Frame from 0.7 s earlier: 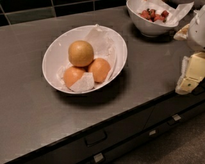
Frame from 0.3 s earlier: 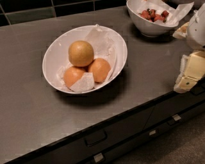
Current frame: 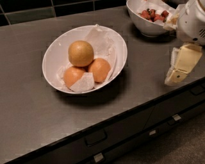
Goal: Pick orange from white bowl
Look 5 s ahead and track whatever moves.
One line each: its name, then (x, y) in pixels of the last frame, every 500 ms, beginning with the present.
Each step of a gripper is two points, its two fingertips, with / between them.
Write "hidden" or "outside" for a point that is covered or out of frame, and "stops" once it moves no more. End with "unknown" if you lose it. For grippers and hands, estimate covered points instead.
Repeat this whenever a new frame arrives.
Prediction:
robot gripper: (165, 28)/(169, 83) (143, 16)/(152, 73) (130, 11)/(142, 68) (123, 9)/(136, 65) (107, 10)/(123, 63) (94, 11)/(112, 61) (87, 12)/(107, 62) (79, 19)/(98, 65) (75, 25)/(93, 67) (74, 31)/(90, 67) (74, 36)/(86, 65)

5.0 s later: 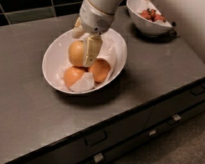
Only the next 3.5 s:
yellowish orange: (81, 53) (81, 53) (81, 53) (81, 53) (81, 53) (81, 53) (81, 53) (79, 49)
robot gripper: (74, 36)/(86, 65) (74, 37)/(85, 65) (74, 38)/(85, 65) (74, 39)/(85, 66) (73, 40)/(85, 67) (74, 42)/(84, 66) (74, 43)/(83, 65) (73, 37)/(83, 62)

